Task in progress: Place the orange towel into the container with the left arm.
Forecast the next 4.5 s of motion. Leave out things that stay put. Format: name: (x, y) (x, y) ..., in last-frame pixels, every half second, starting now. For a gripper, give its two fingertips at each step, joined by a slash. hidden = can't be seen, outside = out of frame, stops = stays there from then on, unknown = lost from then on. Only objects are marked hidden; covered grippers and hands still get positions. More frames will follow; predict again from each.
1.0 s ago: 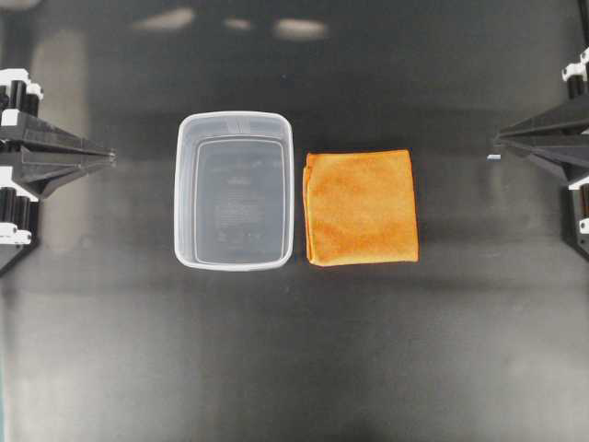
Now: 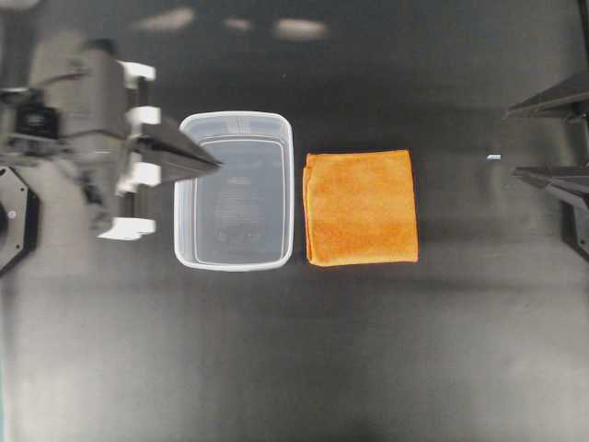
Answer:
orange towel: (361, 208) (361, 208) (361, 208) (362, 210) (361, 217) (345, 201) (308, 187) (259, 181) (238, 188) (238, 199)
robot's left gripper: (214, 158)/(214, 168) (320, 141)/(322, 209) (372, 162)/(372, 221) (363, 189)/(361, 243) (361, 223)/(360, 232) (372, 196)/(372, 207) (248, 163)/(248, 174) (231, 168)/(230, 178) (230, 148)/(230, 202) unknown
robot's right gripper: (524, 179)/(513, 105) (534, 177)/(522, 103) (531, 178)/(520, 104) (529, 179)/(518, 107) (527, 180)/(517, 109) (531, 179)/(521, 107) (537, 178)/(526, 105) stops

